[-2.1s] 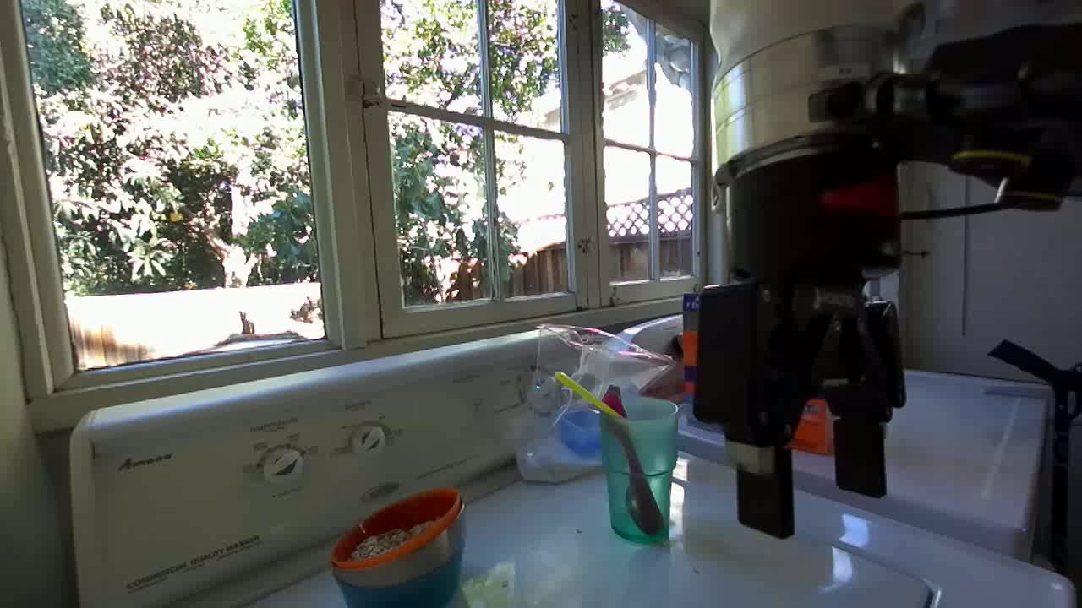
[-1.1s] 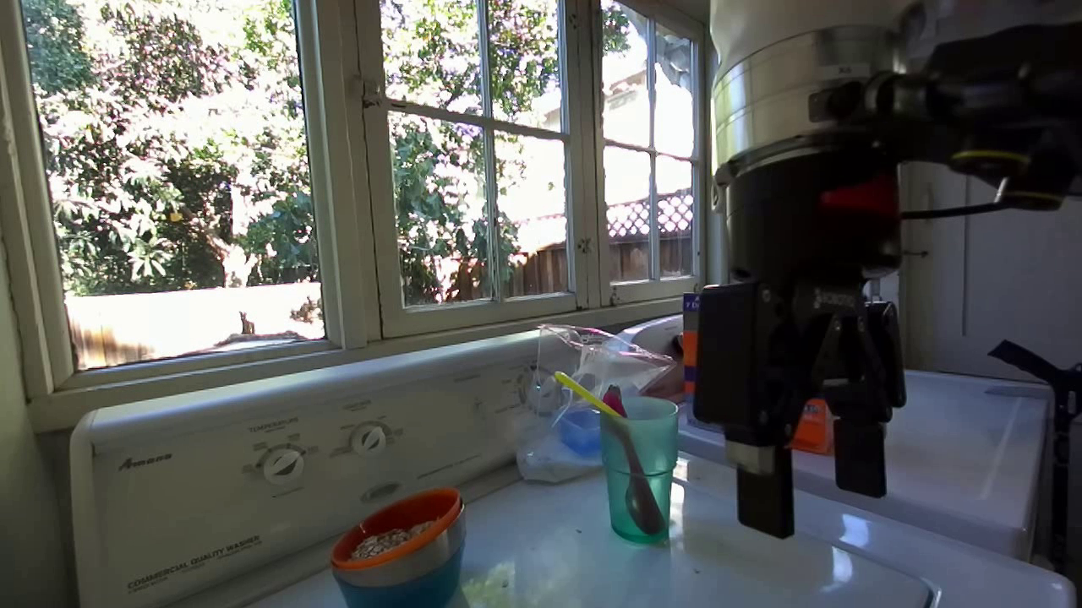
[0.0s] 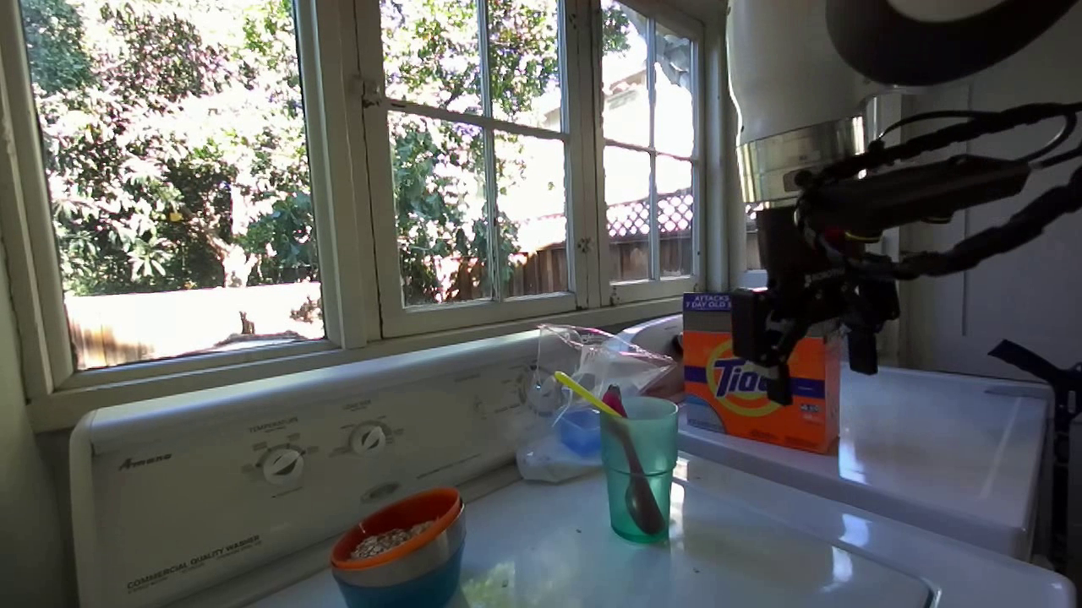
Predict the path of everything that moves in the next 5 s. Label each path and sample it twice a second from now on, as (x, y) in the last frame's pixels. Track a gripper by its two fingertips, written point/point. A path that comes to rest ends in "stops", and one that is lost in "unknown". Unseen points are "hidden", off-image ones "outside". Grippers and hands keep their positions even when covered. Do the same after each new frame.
gripper: (861, 374)/(784, 403) (820, 333)/(772, 365) (819, 328)/(771, 361) (837, 277)/(798, 319) (815, 261)/(777, 301) (786, 251)/(753, 292) (750, 264)/(730, 307) (775, 273)/(762, 319) (795, 266)/(781, 312) (805, 244)/(785, 290) (865, 218)/(832, 264)

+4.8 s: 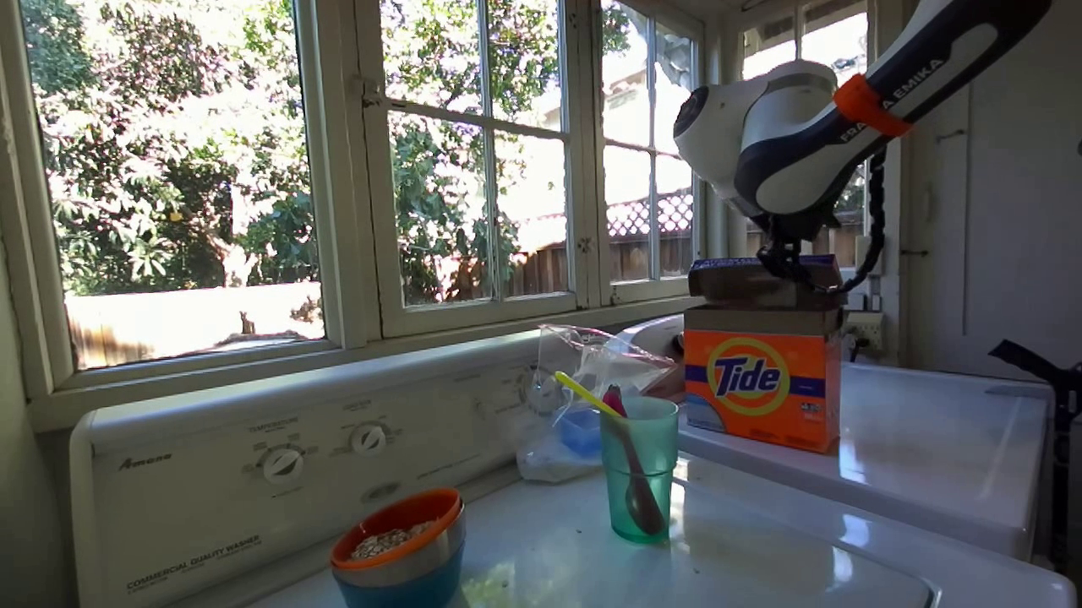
orange Tide detergent box: (764, 355) (782, 353) (784, 350) (784, 357) (783, 367) (783, 376) stops
gripper: (832, 226)/(806, 273) (905, 213)/(863, 259) (873, 225)/(822, 257) (802, 240)/(755, 258) (765, 245)/(722, 257) (711, 236)/(676, 248) (682, 266)/(662, 282) (683, 265)/(662, 282) (658, 243)/(651, 270) (629, 252)/(636, 284) (614, 252)/(626, 287)

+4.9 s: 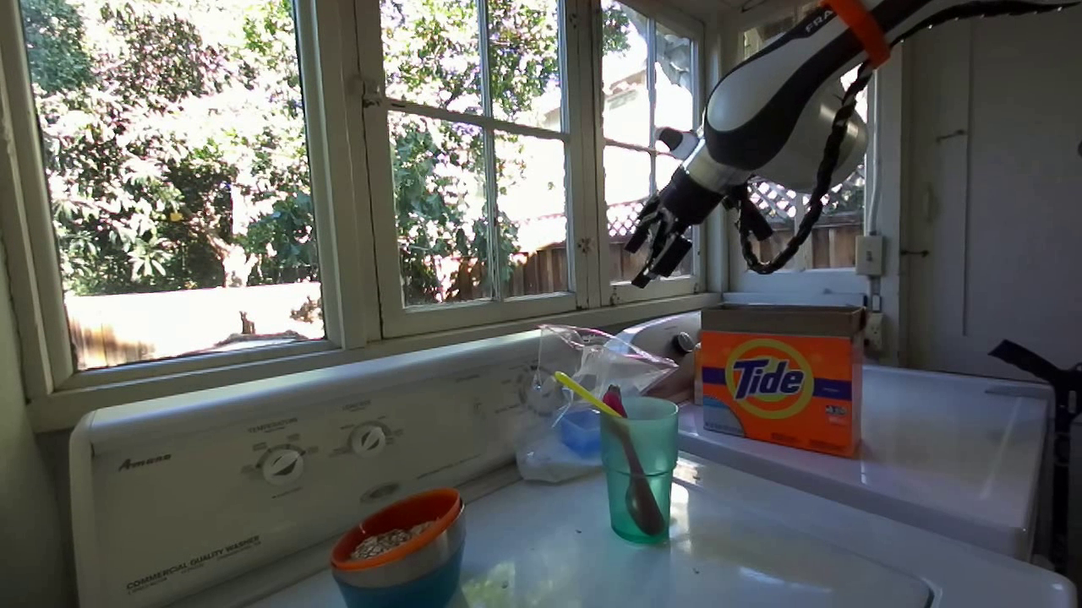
clear zip bag with powder and blue scoop: (587, 404) (587, 404) (587, 404) (587, 404) (587, 404) (587, 404) (588, 405) (590, 410) (590, 407) (588, 349) (585, 282)
gripper: (628, 253)/(637, 286) (583, 261)/(606, 297) (600, 303)/(634, 333) (600, 323)/(632, 352) (600, 325)/(631, 353) (589, 332)/(617, 362) (577, 353)/(604, 382) (586, 376)/(602, 390) (596, 372)/(597, 373) (591, 315)/(592, 316) (585, 244)/(586, 245)

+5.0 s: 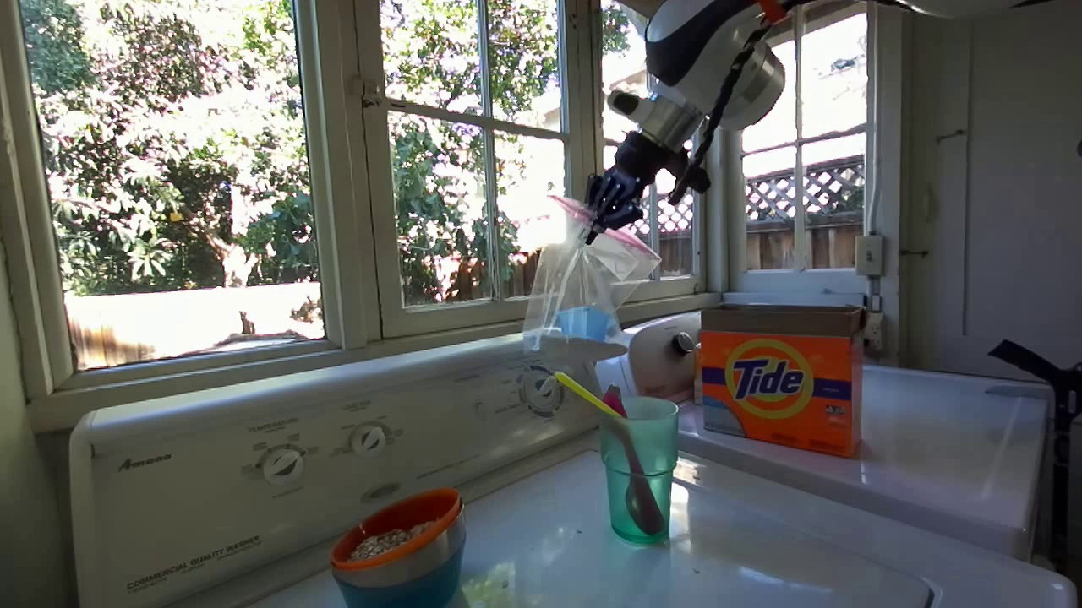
clear zip bag with powder and blue scoop: (585, 282) (610, 269) (636, 255) (695, 230) (754, 204) (806, 193) (844, 199) (865, 176) (836, 177) (783, 210) (781, 239)
gripper: (585, 244)/(586, 245) (595, 211)/(596, 211) (634, 218)/(634, 218) (701, 134)/(701, 134) (748, 113)/(749, 114) (783, 146)/(783, 146) (813, 154)/(813, 154) (841, 125)/(840, 126) (811, 136)/(811, 137) (756, 167)/(756, 167) (764, 192)/(764, 193)

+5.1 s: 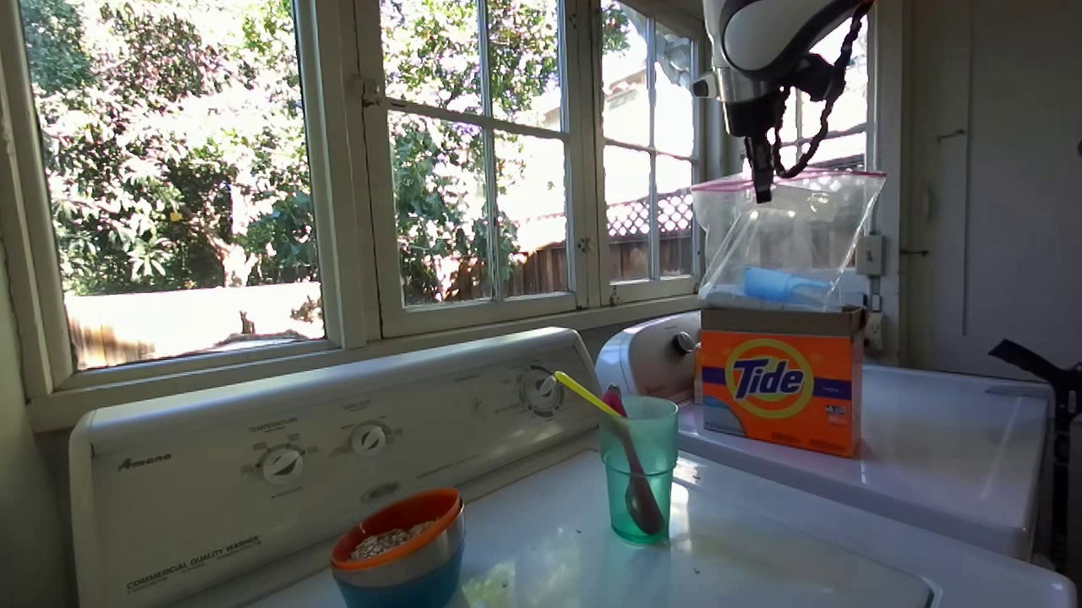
orange Tide detergent box: (783, 378) (789, 380) (796, 382) (801, 384) (803, 385) (819, 387) (829, 390) (808, 385) (798, 383) stops
clear zip bag with powder and blue scoop: (783, 247) (790, 273) (797, 298) (804, 325) (809, 349) (825, 356) (834, 350) (812, 328) (801, 327) (800, 345) (800, 362)
gripper: (766, 199)/(767, 200) (784, 212)/(784, 212) (795, 231)/(795, 231) (775, 284)/(775, 284) (793, 305)/(793, 306) (822, 313)/(822, 314) (819, 299)/(818, 300) (785, 266)/(785, 267) (777, 281)/(777, 282) (774, 322)/(773, 323) (796, 307)/(790, 321)

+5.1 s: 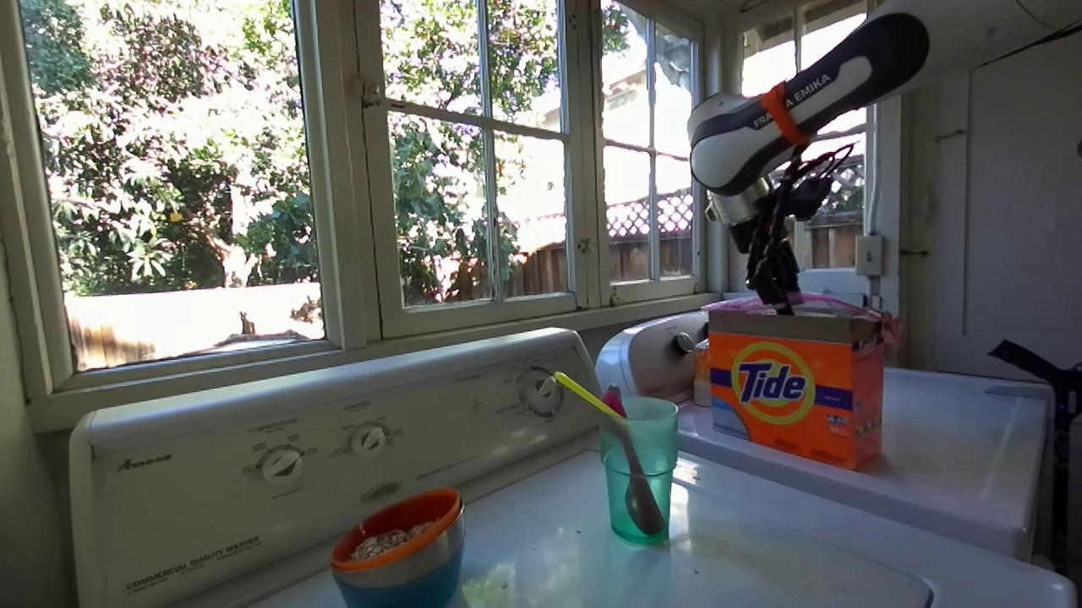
gripper: (801, 303)/(793, 319) (844, 266)/(825, 290) (892, 245)/(864, 272) (907, 243)/(880, 270) (859, 267)/(846, 289) (859, 286)/(849, 302) (875, 314)/(861, 317) (913, 312)/(877, 314) (920, 304)/(876, 303) (903, 322)/(871, 310) (878, 334)/(861, 321)

